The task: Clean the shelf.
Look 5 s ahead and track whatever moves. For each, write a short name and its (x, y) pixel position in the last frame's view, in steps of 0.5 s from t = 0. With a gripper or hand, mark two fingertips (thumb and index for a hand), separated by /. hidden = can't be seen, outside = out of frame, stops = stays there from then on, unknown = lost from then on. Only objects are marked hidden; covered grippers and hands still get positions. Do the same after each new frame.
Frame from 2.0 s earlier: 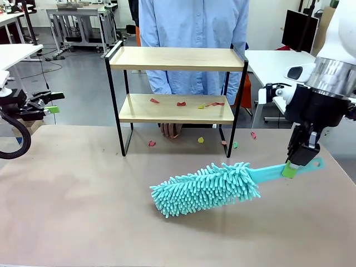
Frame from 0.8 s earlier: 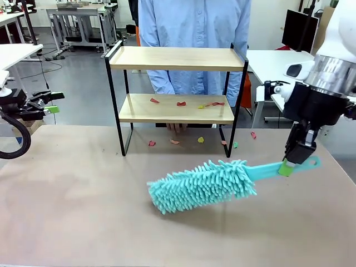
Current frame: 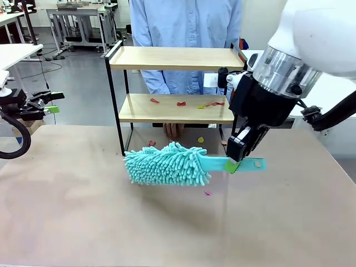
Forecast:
turquoise microfiber duster: (188, 165) (190, 164) (183, 160) (165, 155) (157, 156) (148, 157) (146, 155) (145, 153) (145, 156) (153, 158) (195, 156)
robot's right gripper: (231, 167)/(228, 169) (235, 168)/(232, 169) (224, 166)/(220, 167) (179, 174)/(174, 174) (156, 174)/(151, 174) (155, 178)/(150, 177) (151, 167)/(147, 167) (143, 168)/(139, 168) (138, 184)/(134, 183) (149, 180)/(145, 179) (194, 182)/(191, 181)

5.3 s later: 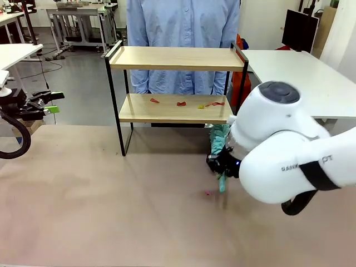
turquoise microfiber duster: (220, 155) (222, 153) (210, 152) (202, 151) (211, 157) (244, 172) (258, 180) stops
human hand: outside outside outside outside outside outside outside outside (177, 92)/(174, 97) (189, 91)/(186, 95) (190, 92)/(186, 96)
robot's right gripper: (219, 180)/(215, 178) (223, 176)/(219, 174) (220, 172)/(217, 172) (214, 170)/(210, 171) (262, 172)/(260, 174) (314, 180)/(313, 183) stops

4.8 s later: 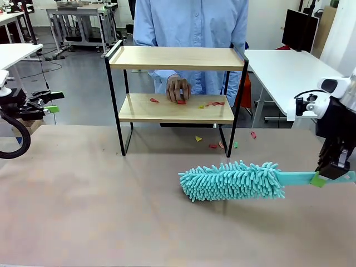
turquoise microfiber duster: (258, 181) (258, 181) (258, 181) (258, 181) (258, 181) (258, 181) (217, 155) (179, 120) (176, 117) (157, 106) (145, 99)
robot's right gripper: (314, 181)/(313, 184) (314, 181)/(313, 184) (314, 181)/(313, 184) (314, 181)/(313, 184) (314, 181)/(313, 184) (314, 181)/(313, 184) (277, 169)/(276, 172) (200, 138)/(196, 138) (200, 140)/(195, 140) (172, 127)/(168, 126) (146, 114)/(142, 114)

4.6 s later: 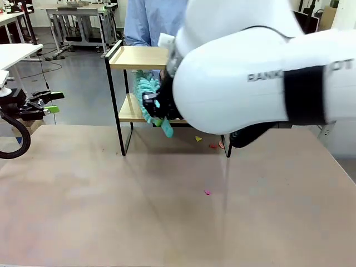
turquoise microfiber duster: (152, 103) (144, 98) (135, 100) (139, 102) (183, 105) (225, 107) (223, 106) (208, 123) (187, 175) (241, 197) (249, 199)
robot's right gripper: (165, 124)/(160, 123) (143, 112)/(139, 112) (129, 119)/(125, 119) (135, 123)/(131, 122) (185, 130)/(181, 129) (240, 130)/(236, 129) (235, 134)/(231, 133) (222, 129)/(218, 129) (239, 181)/(237, 184) (313, 192)/(314, 195) (307, 195)/(308, 198)

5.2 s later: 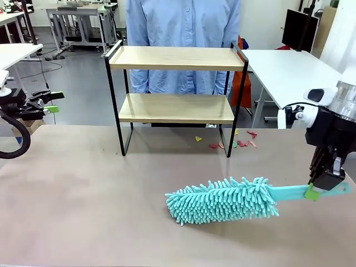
turquoise microfiber duster: (248, 200) (234, 176) (220, 152) (212, 140) (206, 132) stops
robot's left gripper: (59, 109)/(64, 96) (59, 109)/(64, 96) (76, 111)/(80, 97) (100, 132)/(102, 117) (106, 136)/(109, 121) (121, 142)/(126, 126) (138, 139)/(141, 124) (153, 140)/(156, 125) (163, 134)/(163, 131) stops
robot's right gripper: (307, 195)/(308, 198) (307, 194)/(307, 197) (283, 155)/(284, 158) (263, 134)/(264, 137) (263, 135)/(264, 138) (264, 135)/(265, 138) (264, 135)/(265, 138) (264, 136)/(265, 138) (264, 136)/(265, 138) (264, 135)/(266, 138) (264, 130)/(270, 142)

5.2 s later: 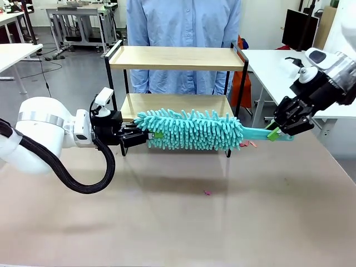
turquoise microfiber duster: (206, 130) (206, 131) (206, 131) (202, 97) (127, 30) (73, 4) (33, 7) (14, 28) (26, 69) (30, 85) (30, 85)
robot's left gripper: (163, 134)/(164, 132) (163, 135)/(164, 132) (163, 135)/(164, 132) (158, 109)/(158, 106) (114, 39)/(113, 37) outside outside outside (7, 83)/(3, 84) (16, 95)/(12, 96) (15, 94)/(11, 94)
robot's right gripper: (266, 127)/(273, 141) (293, 102)/(298, 113) (324, 78)/(329, 86) stops

